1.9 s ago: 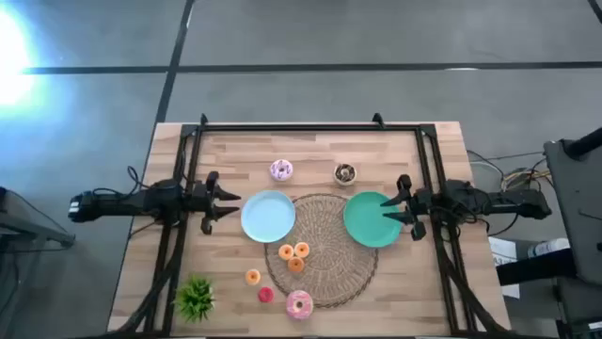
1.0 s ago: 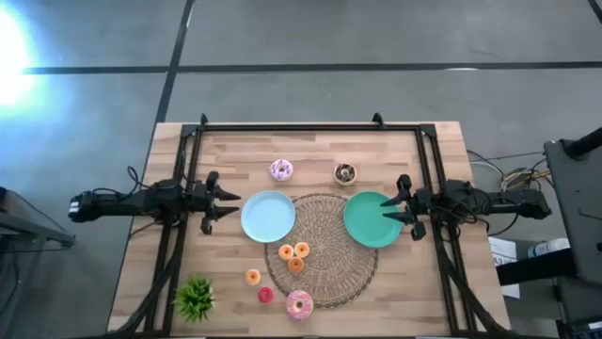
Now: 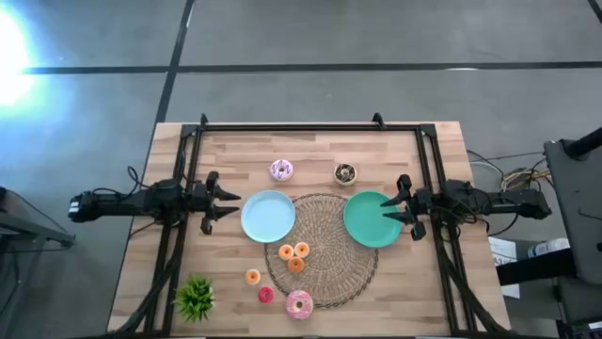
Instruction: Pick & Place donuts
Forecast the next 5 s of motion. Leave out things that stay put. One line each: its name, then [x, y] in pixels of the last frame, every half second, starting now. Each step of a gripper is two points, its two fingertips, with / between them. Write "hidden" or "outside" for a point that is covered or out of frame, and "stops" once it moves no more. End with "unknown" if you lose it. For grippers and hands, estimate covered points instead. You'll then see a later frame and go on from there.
robot's right gripper: [382, 214]/[380, 206] [381, 201]/[380, 193] [381, 199]/[380, 195] [388, 173]/[387, 171] [385, 167]/[384, 167] [369, 187]/[372, 183] [362, 202]/[365, 193] [352, 214]/[353, 205] [347, 202]/[351, 194] [345, 177]/[353, 173] [348, 173]/[356, 169]

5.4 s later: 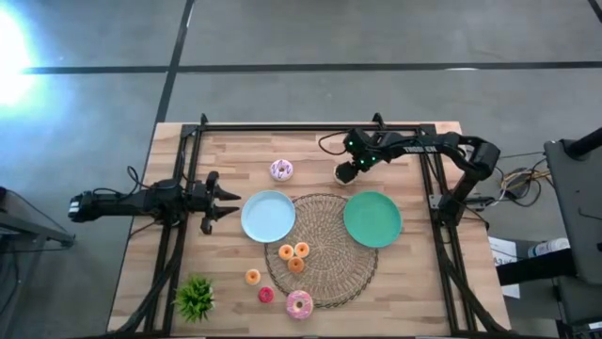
chocolate striped donut: [345, 173] [352, 175] [373, 194] [371, 203] stops
robot's left gripper: [241, 201]/[240, 209] [241, 201]/[240, 209] [241, 201]/[240, 209] [241, 201]/[240, 209] [241, 201]/[240, 209] [241, 201]/[240, 209] [241, 201]/[240, 209] [241, 200]/[240, 208] [236, 181]/[234, 182] [234, 163]/[233, 162] [261, 173]/[265, 177]
robot's right gripper: [346, 172]/[353, 168] [354, 171]/[354, 171] [377, 191]/[377, 191] [373, 198]/[375, 195] [371, 197]/[375, 187] [324, 191]/[329, 182] [291, 170]/[298, 164] [304, 160]/[311, 152] [336, 169]/[343, 163] stops

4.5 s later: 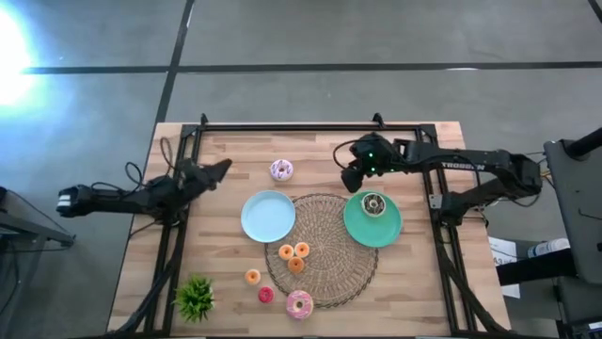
lilac striped donut: [281, 169] [281, 169] [281, 169] [281, 169] [281, 169] [290, 167] [317, 182] [345, 204] [348, 200] [351, 198] [358, 199]
robot's left gripper: [234, 163]/[233, 162] [261, 173]/[265, 177] [280, 167]/[281, 175] [283, 165]/[284, 172] [282, 170]/[282, 177] [283, 169]/[283, 169] [318, 192]/[318, 192] [341, 205]/[341, 205] [345, 206]/[345, 206] [347, 205]/[347, 205] [352, 204]/[352, 204]
robot's right gripper: [342, 172]/[349, 165] [339, 169]/[347, 163] [340, 167]/[347, 161] [343, 168]/[351, 162] [344, 165]/[352, 159] [355, 171]/[362, 163] [383, 168]/[393, 166] [385, 189]/[392, 183] [362, 196]/[364, 194] [359, 199]/[362, 197] [356, 202]/[361, 200]

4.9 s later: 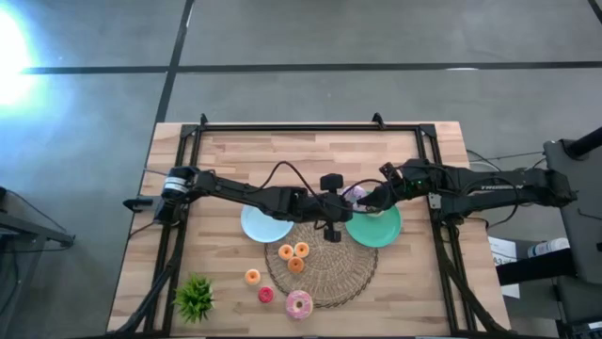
lilac striped donut: [356, 198] [365, 204] [375, 210] [381, 218] [387, 224] stops
pink sprinkled donut: [299, 304] [299, 304] [299, 304] [299, 304] [299, 304] [299, 304] [299, 304] [300, 301] [309, 285] [332, 250] [354, 215]
robot's left gripper: [352, 203]/[352, 203] [352, 200]/[352, 207] [336, 202]/[337, 214] [332, 205]/[333, 216] [320, 207]/[321, 218] [293, 257]/[290, 269] [298, 292]/[296, 304] [302, 292]/[302, 304] [301, 284]/[301, 284] [347, 204]/[347, 204] [360, 193]/[360, 193]
robot's right gripper: [357, 202]/[361, 199] [358, 202]/[360, 201] [382, 217]/[383, 217] [386, 229]/[387, 229] [393, 217]/[399, 214] [392, 214]/[396, 205] [381, 221]/[383, 209] [384, 219]/[386, 208] [387, 215]/[389, 204] [393, 195]/[398, 185] [382, 207]/[386, 202]

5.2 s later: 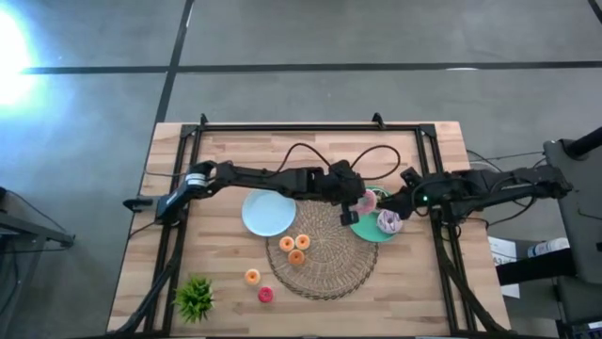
pink sprinkled donut: [363, 202] [366, 206] [369, 210] stops
small orange and cream donut: [252, 277] [252, 277] [252, 277] [252, 277] [252, 277] [252, 277] [252, 277] hidden hidden hidden [268, 271]
robot's left gripper: [362, 193]/[362, 193] [366, 198]/[366, 198] [367, 199]/[367, 200] [340, 194]/[343, 203] [311, 204]/[315, 214] [278, 210]/[283, 219] [253, 258]/[255, 269] [252, 280]/[251, 292] [255, 280]/[254, 290] [253, 282]/[253, 286] [268, 277]/[268, 277]
robot's right gripper: [377, 205]/[381, 202] [373, 209]/[378, 204] [370, 212]/[374, 208] [377, 213]/[377, 213] [367, 221]/[369, 220] [372, 212]/[379, 206] [378, 207]/[384, 198] [378, 209]/[384, 199] [379, 208]/[384, 198] [378, 207]/[383, 197] [347, 224]/[345, 211]

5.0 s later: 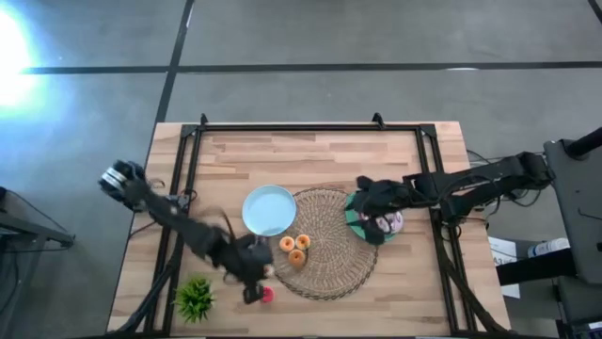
small orange and cream donut: [268, 271] [292, 235] [297, 227] [297, 227] [301, 220] [286, 217] hidden hidden [283, 210] stops
robot's left gripper: [268, 277]/[268, 277] [295, 234]/[295, 234] [296, 232]/[296, 232] [295, 231]/[295, 231] [289, 215]/[290, 218] [258, 193]/[263, 200] [241, 198]/[247, 205] [238, 196]/[244, 204] [252, 252]/[254, 261] [268, 293]/[268, 302] [266, 284]/[267, 292]
robot's right gripper: [347, 224]/[345, 211] [322, 228]/[317, 215] [307, 231]/[300, 219] [297, 233]/[293, 224] [298, 219]/[298, 219] [287, 217]/[288, 216] [280, 219]/[282, 217] [288, 204]/[290, 197] [309, 195]/[310, 186] [330, 208]/[331, 200] [328, 210]/[329, 202]

